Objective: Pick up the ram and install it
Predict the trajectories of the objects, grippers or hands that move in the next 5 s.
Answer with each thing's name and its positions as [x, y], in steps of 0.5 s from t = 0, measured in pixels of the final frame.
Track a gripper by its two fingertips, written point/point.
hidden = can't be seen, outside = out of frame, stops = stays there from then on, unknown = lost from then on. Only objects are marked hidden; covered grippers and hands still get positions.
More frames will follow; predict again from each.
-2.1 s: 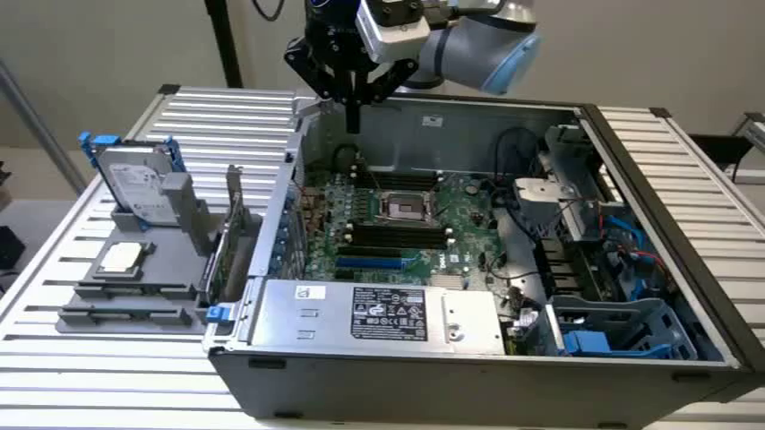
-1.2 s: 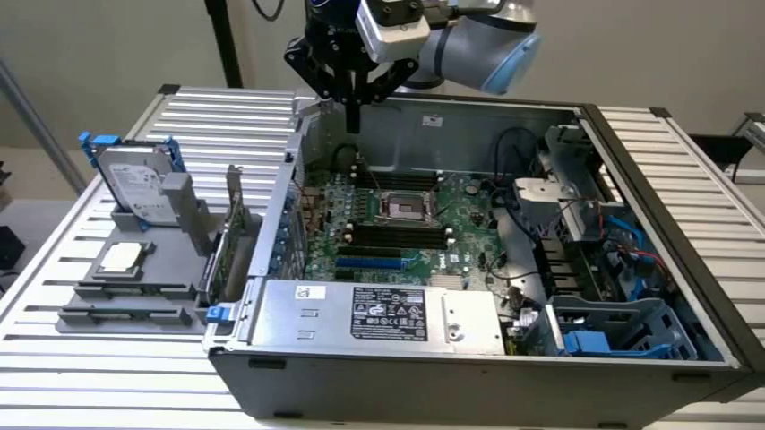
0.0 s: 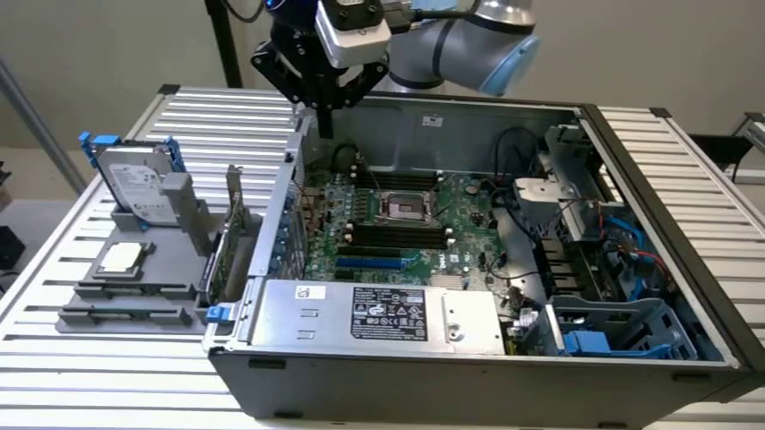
gripper: [332, 131]/[331, 131] [310, 135]/[309, 135] [288, 140]/[287, 140] [265, 143]/[264, 143] [241, 146]/[241, 146] [218, 149]/[217, 149] [195, 150]/[194, 150] [172, 151]/[171, 151] [150, 153]/[150, 153] [134, 158]/[134, 158] [122, 162]/[122, 162]

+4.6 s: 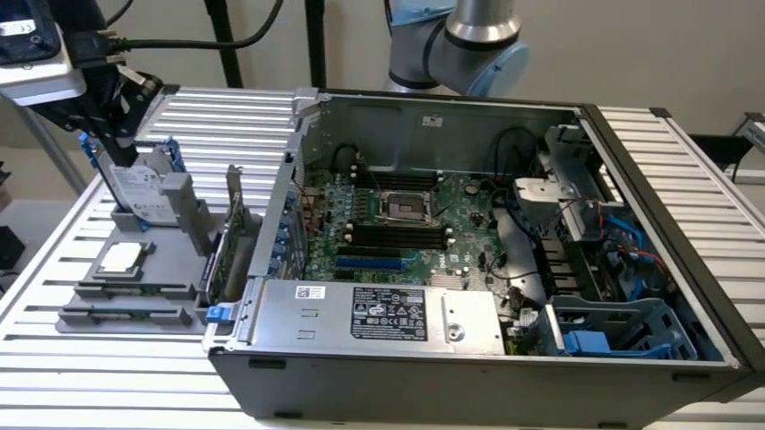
gripper: [132, 159]/[131, 159] [120, 163]/[119, 163] [110, 166]/[109, 166] [104, 168]/[103, 168] [99, 171]/[98, 171] [94, 173]/[93, 173] [89, 175]/[88, 175] stops

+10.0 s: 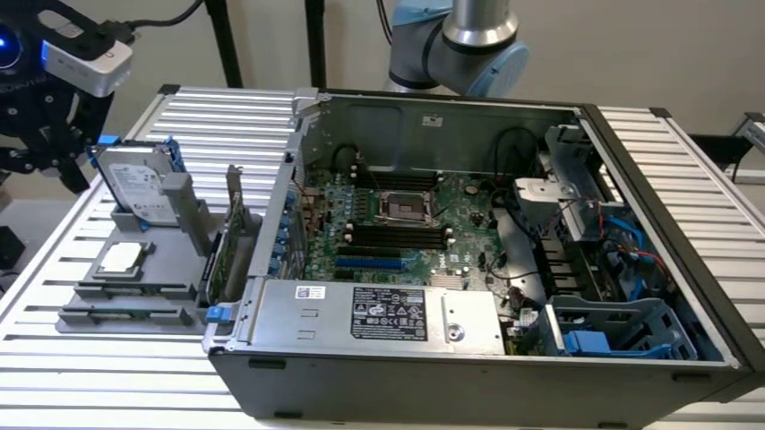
gripper: [80, 185]/[79, 185] [80, 187]/[79, 187] [80, 188]/[79, 189] [80, 190]/[80, 190] [81, 192]/[80, 192] [81, 194]/[81, 194] [81, 195]/[81, 195] [78, 199]/[78, 200] [71, 207]/[71, 208] [66, 212]/[66, 213] [66, 212]/[66, 213]

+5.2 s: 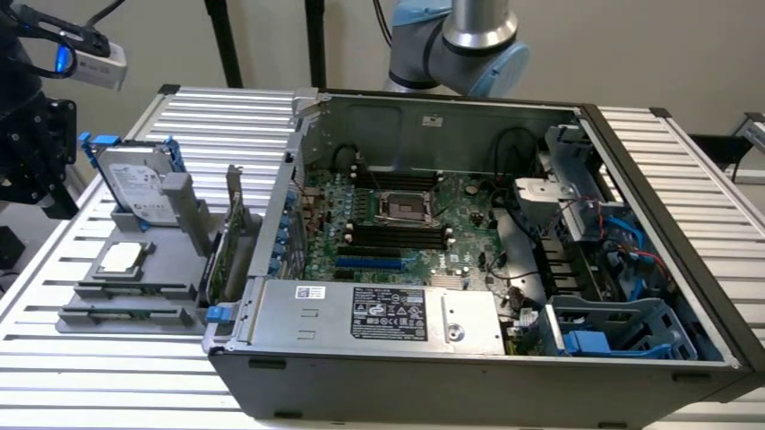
gripper: [66, 212]/[66, 213] [66, 212]/[66, 213] [70, 207]/[62, 218] [75, 201]/[56, 225] [78, 206]/[59, 230] [82, 212]/[65, 236] [84, 218]/[70, 242] [86, 224]/[72, 248] [89, 229]/[75, 254] [92, 235]/[79, 259] [95, 242]/[83, 266]

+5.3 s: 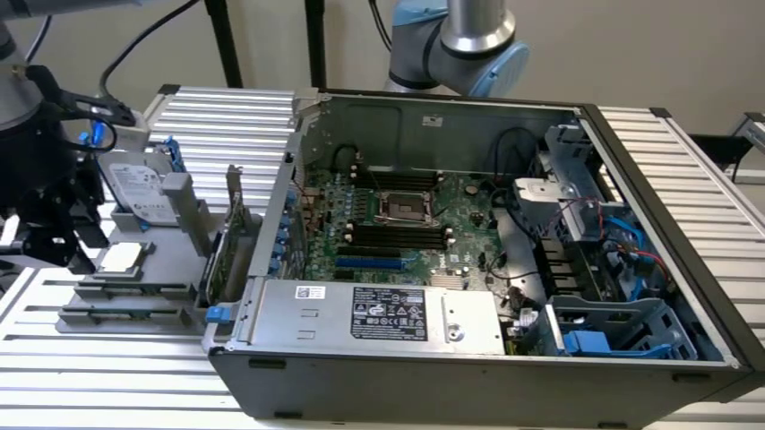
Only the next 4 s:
gripper: [98, 245]/[85, 269] [101, 251]/[89, 276] [105, 257]/[94, 281] [109, 262]/[98, 286] [113, 267]/[102, 291] [116, 272]/[106, 296] [120, 276]/[110, 300] [123, 281]/[113, 305] [126, 286]/[117, 309]

